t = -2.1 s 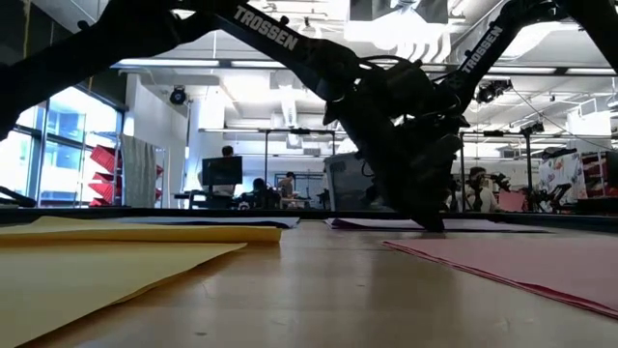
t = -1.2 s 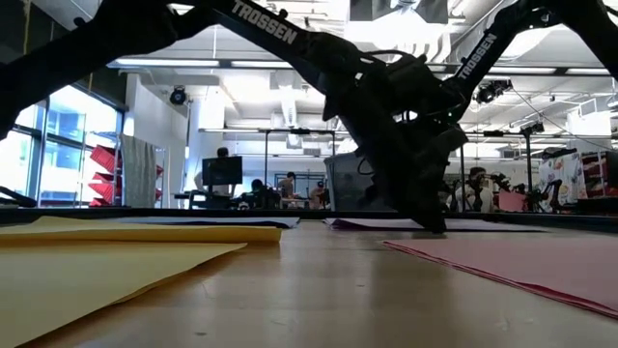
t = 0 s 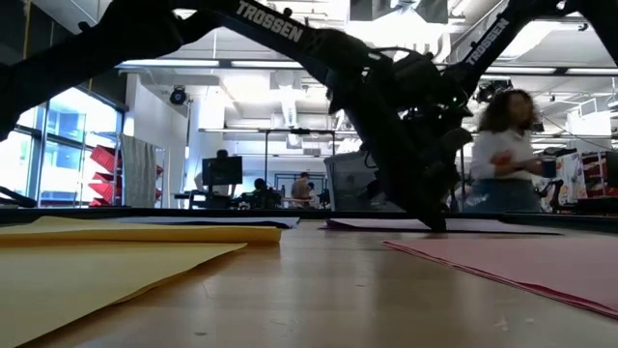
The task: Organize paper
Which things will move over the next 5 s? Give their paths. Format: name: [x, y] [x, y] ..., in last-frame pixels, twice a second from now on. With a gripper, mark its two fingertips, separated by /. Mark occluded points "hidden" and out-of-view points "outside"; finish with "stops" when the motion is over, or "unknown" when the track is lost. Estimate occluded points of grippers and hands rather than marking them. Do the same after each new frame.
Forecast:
purple paper stack: [436, 225] [436, 225] [436, 225] [426, 225] [424, 225] [437, 225] [447, 225] [453, 225] [460, 225] [458, 225] [451, 225]
blue paper stack: [205, 222] [205, 222] [200, 222] [198, 222] [203, 222] [214, 222] [220, 222] [224, 222] [228, 222] stops
robot's left gripper: [438, 222]/[438, 222] [325, 175]/[325, 175] [297, 207]/[297, 207] [298, 226]/[298, 226] [301, 226]/[301, 226] [320, 225]/[320, 225] [329, 221]/[329, 221] [327, 218]/[327, 218] [340, 219]/[340, 219] [353, 219]/[353, 219] [302, 157]/[302, 157]
robot's right gripper: [429, 211]/[429, 211] [478, 195]/[478, 195] [532, 221]/[532, 221] [516, 234]/[516, 234] [499, 229]/[499, 229] [505, 225]/[505, 225] [500, 220]/[500, 220] [540, 220]/[540, 220] [543, 234]/[543, 234] [536, 231]/[536, 231] [510, 201]/[510, 201]

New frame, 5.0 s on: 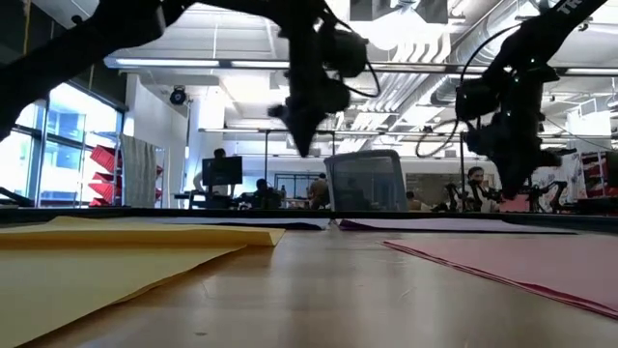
blue paper stack: [230, 222] [227, 222] [225, 222] [222, 222] stops
yellow paper stack: [97, 263] [97, 263] [97, 263] [97, 263] [97, 263] [97, 263] [97, 263] [97, 263] [97, 263] [99, 265] [111, 272]
robot's left gripper: [302, 157]/[302, 157] [243, 187]/[243, 187] [204, 220]/[204, 220] [197, 224]/[197, 224] [201, 209]/[201, 209] [194, 155]/[194, 155] [125, 85]/[125, 85] outside outside outside outside
robot's right gripper: [510, 201]/[510, 201] [446, 190]/[446, 190] [446, 218]/[446, 218] [454, 235]/[454, 235] [456, 233]/[456, 233] [434, 196]/[434, 196] [371, 119]/[371, 120] [184, 135]/[202, 147] [58, 234]/[103, 223] [108, 243]/[127, 237] [88, 221]/[88, 221]

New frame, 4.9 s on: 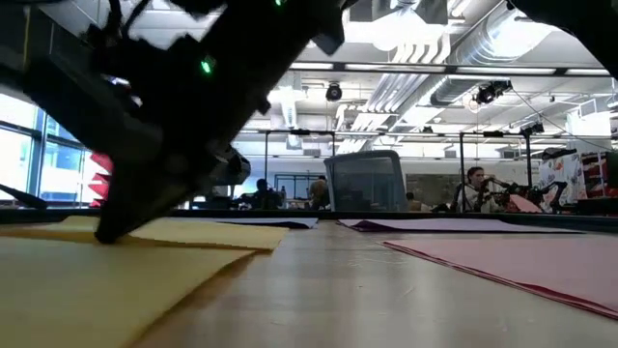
yellow paper stack: [108, 275] [125, 261] [119, 230] [113, 198] [127, 245] [138, 285] [138, 285] [129, 283] [99, 275] [103, 272] [102, 269]
robot's right gripper: [106, 238]/[106, 238] [9, 185]/[9, 185] outside outside outside [267, 155]/[267, 155] [349, 252]/[349, 252] [297, 289]/[297, 289] [206, 272]/[206, 272] [228, 242]/[228, 242] [100, 186]/[100, 186]

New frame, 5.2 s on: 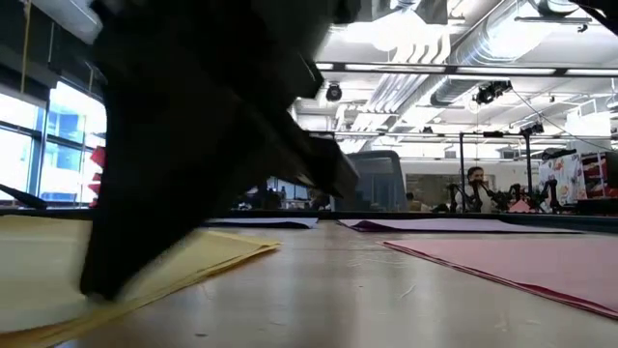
yellow paper stack: [100, 268] [111, 261] [120, 254] [120, 254] [121, 247] [122, 246] [123, 243] [127, 235] [125, 237] [117, 247] [115, 249]
robot's left gripper: outside outside outside [116, 183]/[116, 183] [109, 225]/[109, 225] [105, 222]/[105, 222] [111, 227]/[111, 227] [145, 181]/[145, 181] [139, 225]/[139, 225] [143, 227]/[143, 227] [122, 185]/[122, 185]
robot's right gripper: [110, 306]/[110, 306] [192, 285]/[192, 285] [184, 176]/[184, 176] outside outside outside [22, 256]/[22, 256] outside [47, 213]/[47, 213] [34, 206]/[34, 206] [304, 197]/[304, 197]

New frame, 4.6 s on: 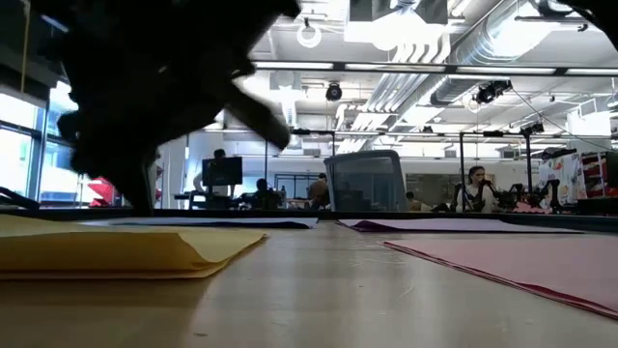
yellow paper stack: [115, 249] [115, 250] [124, 243] [138, 242] [138, 261] [138, 261] [138, 261] [138, 261] [135, 255] [148, 271] [148, 271]
robot's left gripper: [148, 215]/[148, 215] [111, 201]/[111, 201] [96, 236]/[96, 236] [92, 236]/[92, 236] [65, 180]/[65, 180] outside outside outside outside outside outside
robot's right gripper: [78, 175]/[78, 175] [313, 228]/[313, 228] [263, 258]/[263, 258] [271, 239]/[271, 239] [298, 220]/[298, 220] [306, 221]/[306, 221] [326, 239]/[326, 239] [294, 267]/[294, 267] [315, 265]/[315, 265] [333, 215]/[333, 215] [289, 47]/[289, 47]

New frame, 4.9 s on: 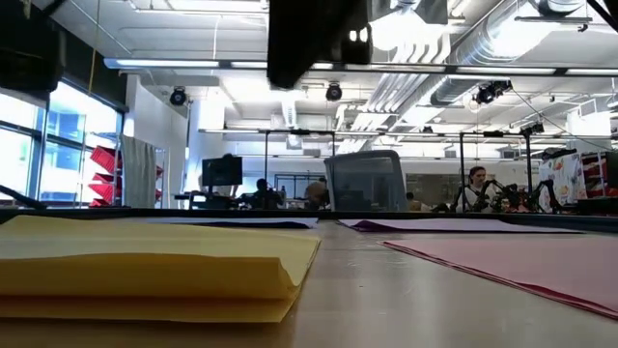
pink paper stack: [539, 265] [539, 265] [539, 265] [539, 265] [534, 273] [528, 281] [521, 284] [512, 287] stops
robot's right gripper: [286, 88]/[286, 88] outside outside outside outside outside outside outside outside outside outside

